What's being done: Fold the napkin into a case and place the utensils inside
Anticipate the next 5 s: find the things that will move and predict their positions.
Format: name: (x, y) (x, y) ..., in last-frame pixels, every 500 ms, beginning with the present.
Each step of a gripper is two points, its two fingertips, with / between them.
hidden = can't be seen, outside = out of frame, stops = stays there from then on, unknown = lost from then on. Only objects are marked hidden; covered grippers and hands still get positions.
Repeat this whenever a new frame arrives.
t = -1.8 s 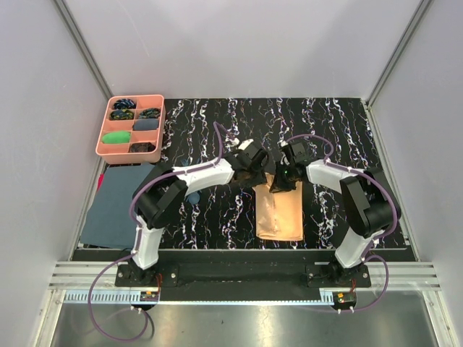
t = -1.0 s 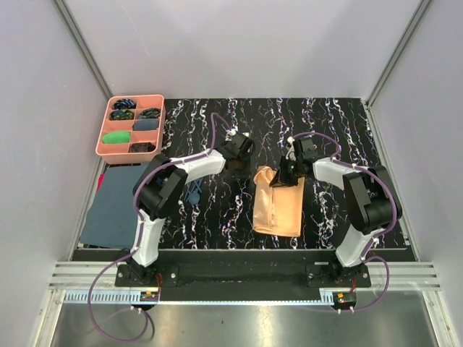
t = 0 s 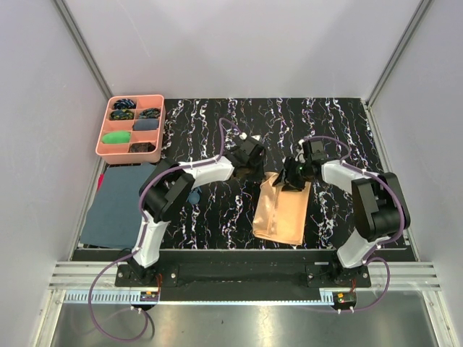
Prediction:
robot's left gripper: (264, 178)/(264, 178) (269, 181)/(269, 181) (273, 184)/(273, 184) (274, 183)/(274, 183) (274, 183)/(274, 183) (269, 184)/(273, 184) (261, 185)/(267, 185) (269, 185)/(283, 187) (268, 183)/(275, 184) (272, 184)/(272, 184) (268, 186)/(268, 186)
robot's right gripper: (274, 185)/(282, 189) (285, 186)/(285, 186) (279, 179)/(282, 181) (277, 175)/(282, 178) (273, 173)/(279, 177) (273, 174)/(273, 174) (276, 174)/(276, 174) (277, 177)/(277, 177) (275, 177)/(275, 177) (279, 178)/(282, 181) (280, 184)/(280, 184)

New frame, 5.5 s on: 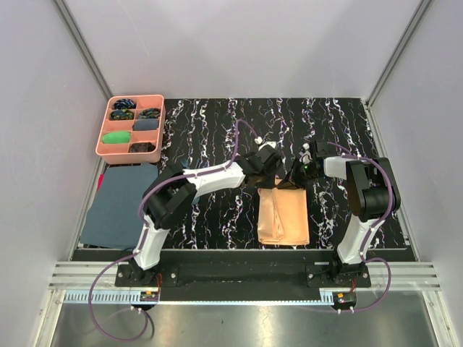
robot's left gripper: (273, 186)/(273, 186) (277, 188)/(277, 188) (277, 190)/(277, 190) (278, 189)/(278, 189) (278, 190)/(280, 190) (256, 195)/(272, 198) (254, 231)/(270, 243) (256, 234)/(265, 240) (257, 236)/(269, 247) (259, 224)/(264, 226) (269, 232)/(270, 232)
robot's right gripper: (278, 187)/(278, 187) (278, 187)/(278, 187) (281, 187)/(284, 188) (281, 210)/(286, 213) (276, 219)/(278, 221) (275, 220)/(277, 221) (273, 219)/(277, 223) (273, 221)/(277, 224) (269, 223)/(273, 227) (268, 221)/(278, 230) (278, 225)/(285, 230)

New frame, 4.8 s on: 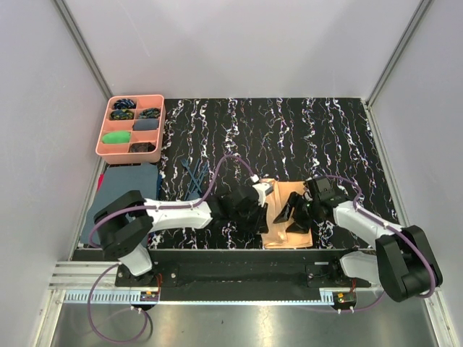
robot's left gripper: (267, 230)/(268, 230) (271, 237)/(273, 238) (276, 238)/(285, 246) (266, 238)/(274, 245) (271, 240)/(271, 240) (277, 240)/(277, 240) (279, 243)/(279, 244) (277, 243)/(278, 244) (271, 239)/(279, 246) (268, 208)/(269, 208) (266, 219)/(266, 219)
robot's right gripper: (274, 222)/(285, 230) (281, 232)/(285, 235) (282, 235)/(282, 236) (281, 235)/(282, 235) (281, 235)/(281, 235) (280, 236)/(280, 236) (283, 232)/(283, 232) (280, 234)/(280, 234) (277, 238)/(277, 238) (278, 237)/(278, 237) (275, 231)/(275, 231)

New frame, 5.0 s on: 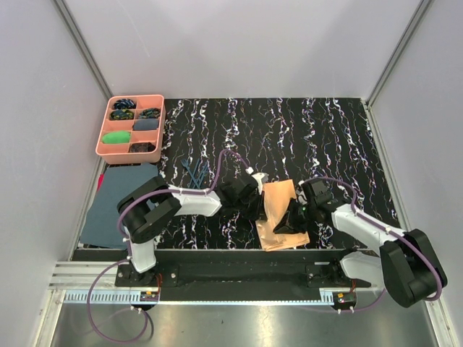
robot's left gripper: (266, 219)/(266, 219) (264, 212)/(268, 212) (263, 185)/(268, 186) (261, 188)/(266, 189) (270, 185)/(270, 185) (272, 182)/(272, 182) (273, 182)/(273, 182) (274, 181)/(280, 182) (263, 160)/(263, 160) (264, 174)/(264, 174) (270, 177)/(270, 177)
robot's right gripper: (275, 231)/(275, 231) (274, 242)/(274, 242) (270, 211)/(273, 213) (277, 202)/(278, 203) (273, 201)/(273, 201) (275, 198)/(275, 198) (269, 221)/(269, 221) (270, 225)/(270, 225) (270, 225)/(270, 225) (270, 225)/(270, 225) (272, 218)/(272, 218)

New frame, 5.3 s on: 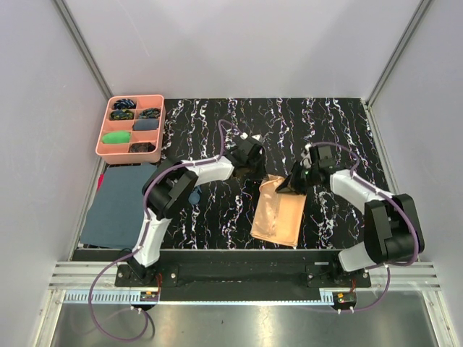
orange napkin: (279, 210) (279, 210) (280, 210) (282, 209) (282, 208) (276, 205) (271, 202) (268, 201) stops
robot's left gripper: (268, 178)/(268, 178) (266, 175)/(266, 175) (270, 181)/(270, 181) (273, 183)/(273, 183) (268, 196)/(268, 196) (263, 216)/(263, 216) (245, 216)/(247, 216) (271, 216)/(287, 224) (278, 229)/(290, 237) (279, 231)/(281, 232) (272, 224)/(272, 224)
robot's right gripper: (277, 191)/(277, 191) (278, 182)/(278, 182) (276, 178)/(276, 178) (282, 182)/(282, 182) (283, 180)/(283, 180) (279, 179)/(279, 179) (263, 172)/(267, 174) (289, 157)/(307, 169) (307, 174)/(325, 189) (304, 179)/(322, 193) (292, 181)/(308, 194)

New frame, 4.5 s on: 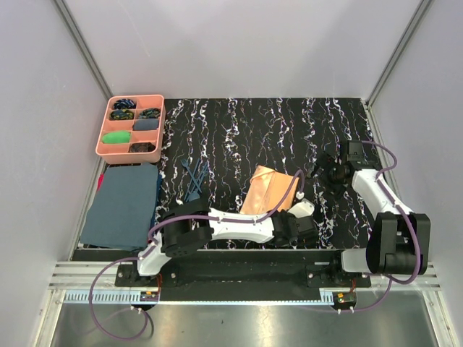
robot's left gripper: (279, 231)/(281, 232) (272, 224)/(272, 224) (275, 224)/(275, 224) (276, 221)/(276, 221) (276, 220)/(276, 220) (275, 222)/(275, 222) (272, 221)/(282, 225) (261, 176)/(262, 176) (266, 183)/(266, 183) (268, 183)/(268, 183) (262, 189)/(263, 189)
robot's right gripper: (304, 179)/(322, 193) (292, 181)/(308, 194) (288, 180)/(300, 192) (286, 187)/(296, 198) (284, 186)/(291, 197) (287, 188)/(291, 193) (291, 189)/(291, 189) (291, 189)/(291, 189) (282, 184)/(282, 184) (268, 181)/(268, 181) (270, 180)/(270, 180)

